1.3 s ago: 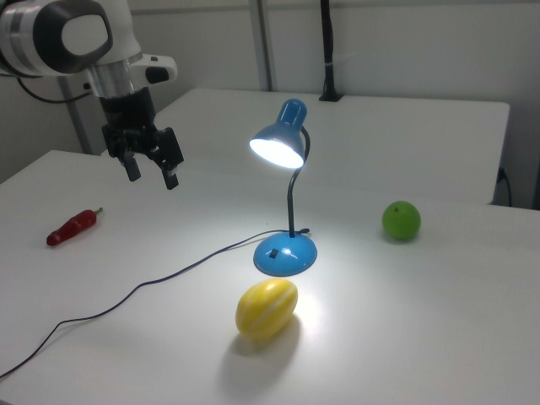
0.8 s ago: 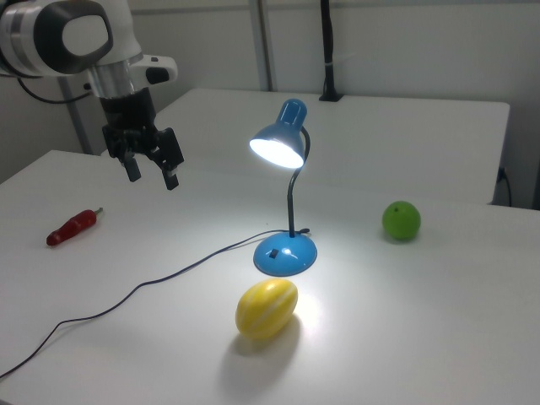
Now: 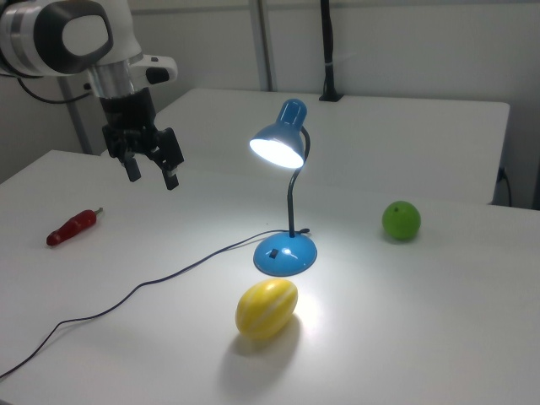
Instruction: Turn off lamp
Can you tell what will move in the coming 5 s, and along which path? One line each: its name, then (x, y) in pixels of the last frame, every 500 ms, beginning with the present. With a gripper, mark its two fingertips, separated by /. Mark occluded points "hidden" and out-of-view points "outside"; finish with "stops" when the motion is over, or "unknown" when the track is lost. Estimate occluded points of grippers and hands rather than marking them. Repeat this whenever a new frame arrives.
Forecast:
gripper: (173, 187)/(139, 180) (174, 186)/(143, 180) (163, 189)/(160, 188) (162, 189)/(162, 189) (184, 199)/(184, 199) (219, 213)/(218, 213) (246, 235)/(245, 235) (263, 249)/(262, 249) (271, 254)/(271, 254) stops

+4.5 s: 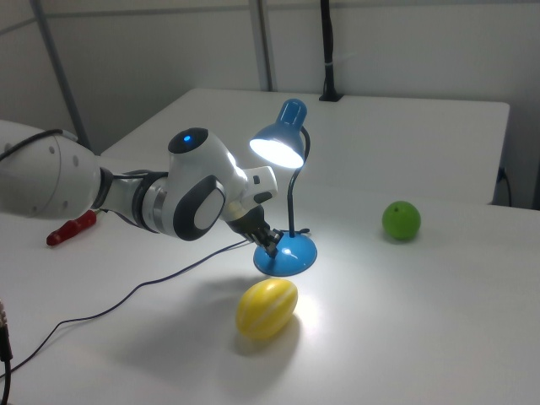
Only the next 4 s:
gripper: (274, 253)/(273, 252) (276, 254)/(275, 254) (275, 257)/(275, 256) (274, 259)/(274, 258) (261, 263)/(261, 263) (231, 241)/(231, 241) (191, 210)/(191, 210) (143, 182)/(143, 182) (152, 184)/(134, 182)

